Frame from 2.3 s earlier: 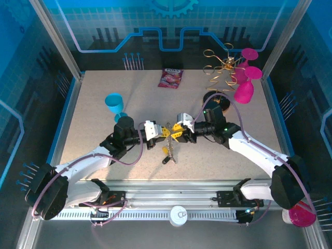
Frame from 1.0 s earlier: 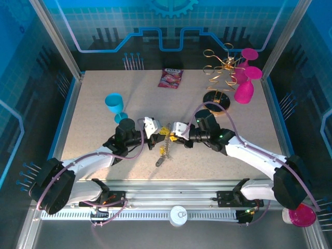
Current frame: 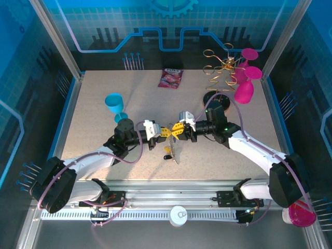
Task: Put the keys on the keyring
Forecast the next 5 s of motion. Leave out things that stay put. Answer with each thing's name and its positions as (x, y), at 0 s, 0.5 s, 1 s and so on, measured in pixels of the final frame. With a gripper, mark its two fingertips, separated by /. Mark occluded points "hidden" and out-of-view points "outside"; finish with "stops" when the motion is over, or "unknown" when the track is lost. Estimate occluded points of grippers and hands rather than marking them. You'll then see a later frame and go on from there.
robot's right gripper: (172, 134)/(173, 130) (172, 133)/(172, 133) (171, 135)/(171, 133) (172, 135)/(172, 129) (172, 135)/(172, 131) (171, 134)/(171, 134) (173, 139)/(172, 132) (174, 135)/(174, 130) (171, 134)/(171, 133) (178, 132)/(179, 125) (175, 135)/(175, 131)

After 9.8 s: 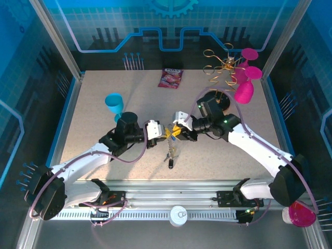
key with yellow tag: (172, 152) (172, 152) (171, 152) (165, 152) (175, 151) (179, 151) (170, 151) (170, 150) (173, 148) stops
key with black tag: (171, 163) (171, 162) (171, 161) (165, 160) (173, 156) (174, 154) (166, 155) (167, 157) (165, 155) (167, 157) (168, 157)
robot's right gripper: (173, 135)/(174, 131) (176, 140)/(177, 131) (175, 137)/(176, 133) (175, 136)/(175, 135) (176, 134)/(177, 129) (175, 133)/(175, 129) (179, 136)/(180, 132) (172, 133)/(173, 129) (172, 132)/(172, 132) (173, 136)/(173, 131) (175, 139)/(176, 132)

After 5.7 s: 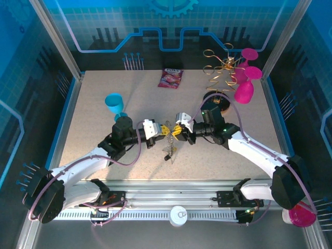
key with yellow tag: (173, 150) (171, 151) (172, 150) (172, 150) (169, 153) (168, 155) (172, 152) stops
key with black tag: (168, 158) (170, 157) (174, 155) (174, 154) (171, 157) (169, 160) (167, 161) (168, 161) (166, 159) (170, 158) (171, 157)
robot's right gripper: (172, 134)/(173, 132) (175, 130)/(175, 130) (172, 137)/(172, 135) (176, 135)/(177, 128) (173, 134)/(173, 131) (172, 133)/(172, 133) (173, 136)/(173, 130) (174, 135)/(174, 130) (173, 132)/(173, 131) (174, 132)/(175, 126) (175, 138)/(176, 130)

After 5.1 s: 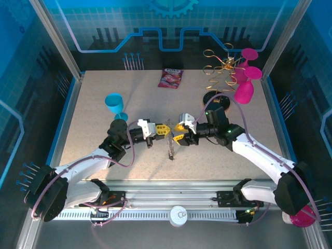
large metal keyring: (170, 138) (169, 137) (169, 138) (170, 139) (170, 139) (155, 140) (154, 143) (167, 146) (173, 146) stops
key with blue tag: (172, 136) (172, 133) (172, 131) (173, 130) hidden hidden hidden hidden (197, 144) stops
key with yellow tag: (171, 152) (166, 151) (166, 152) (166, 153) (169, 153) (153, 154) (141, 155) (143, 154) (151, 153) stops
key with black tag: (171, 157) (167, 155) (168, 157) (170, 159) (174, 157) (157, 157) (145, 159) (146, 160) (153, 158) stops
robot's left gripper: (170, 129)/(170, 129) (170, 129)/(170, 129) (170, 128)/(170, 129) (169, 130)/(169, 131) (167, 127)/(170, 135) (140, 112)/(151, 122) (116, 105)/(132, 109) (116, 109)/(131, 110) (103, 113)/(123, 111) (98, 120)/(117, 118) (107, 117)/(124, 117)
robot's right gripper: (174, 139)/(175, 130) (172, 133)/(172, 130) (177, 133)/(177, 132) (176, 131)/(176, 130) (178, 130)/(178, 129) (160, 128)/(160, 128) (165, 133)/(165, 132) (195, 141)/(195, 141) (216, 136)/(218, 128) (219, 127)/(226, 126) (216, 119)/(224, 117)

